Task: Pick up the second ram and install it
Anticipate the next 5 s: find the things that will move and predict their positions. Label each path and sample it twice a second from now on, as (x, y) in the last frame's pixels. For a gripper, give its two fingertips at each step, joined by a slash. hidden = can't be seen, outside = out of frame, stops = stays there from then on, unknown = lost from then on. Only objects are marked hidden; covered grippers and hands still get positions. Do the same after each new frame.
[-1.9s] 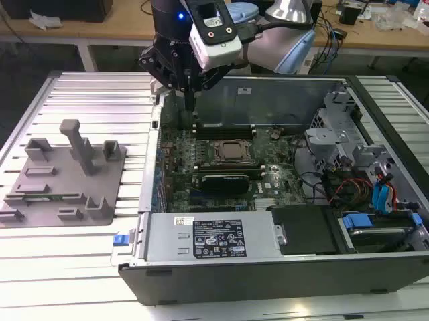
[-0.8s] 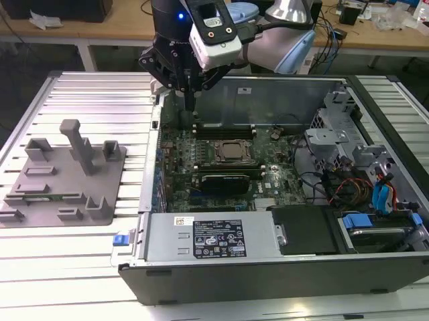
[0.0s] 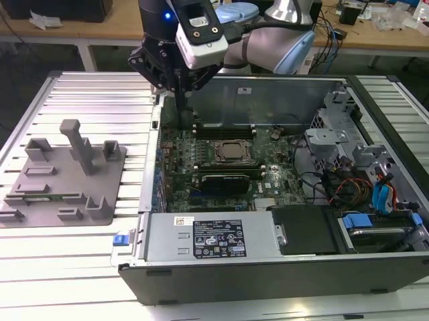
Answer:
gripper: (175, 122)/(175, 122) (168, 122)/(168, 122) (155, 122)/(155, 122) (142, 122)/(142, 122) (126, 122)/(126, 122) (105, 124)/(105, 124) (93, 127)/(93, 127) (77, 130)/(77, 130) (66, 135)/(66, 135) (55, 139)/(55, 139) (43, 146)/(43, 146)

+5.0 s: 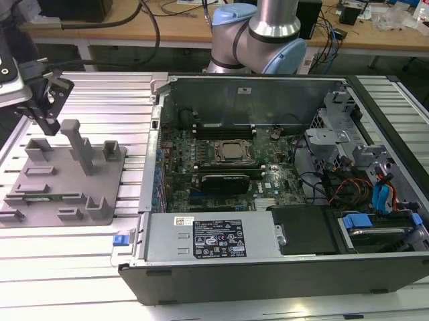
gripper: (43, 146)/(43, 146) (39, 154)/(39, 154) (35, 162)/(35, 162) (29, 168)/(29, 168) (22, 171)/(22, 171) (17, 173)/(17, 173) stops

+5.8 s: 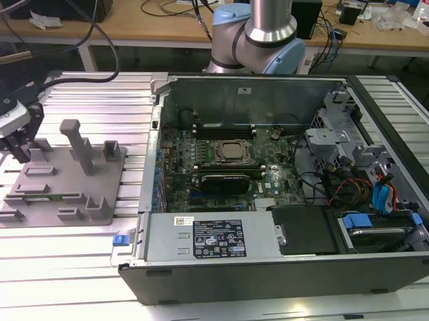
gripper: (14, 174)/(14, 174) (13, 174)/(13, 174) (12, 174)/(12, 174) (11, 175)/(11, 175) (11, 176)/(11, 176) (10, 178)/(10, 178) (10, 179)/(10, 179) (11, 182)/(11, 182) (12, 183)/(12, 183) (14, 185)/(14, 185) (17, 188)/(17, 188)

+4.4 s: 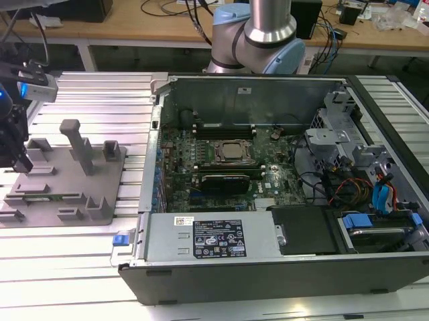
gripper: (14, 185)/(14, 185) (17, 188)/(17, 188) (16, 191)/(16, 191) (18, 195)/(18, 195) (17, 198)/(17, 198) (18, 203)/(18, 203) (20, 206)/(20, 206) (21, 205)/(20, 207) (22, 202)/(20, 211) (25, 205)/(22, 213) (25, 206)/(23, 214)

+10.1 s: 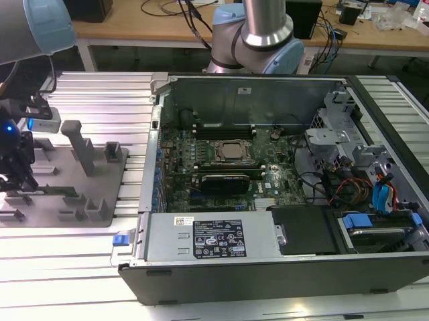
green RAM stick: (40, 191) (35, 184) (31, 177) (27, 170) (22, 163) (17, 152) (11, 141) (5, 130) (2, 121) (3, 115) (4, 109)
gripper: (18, 202)/(18, 202) (12, 195)/(12, 195) (6, 187)/(6, 187) (2, 183)/(2, 183) outside outside outside outside outside outside outside

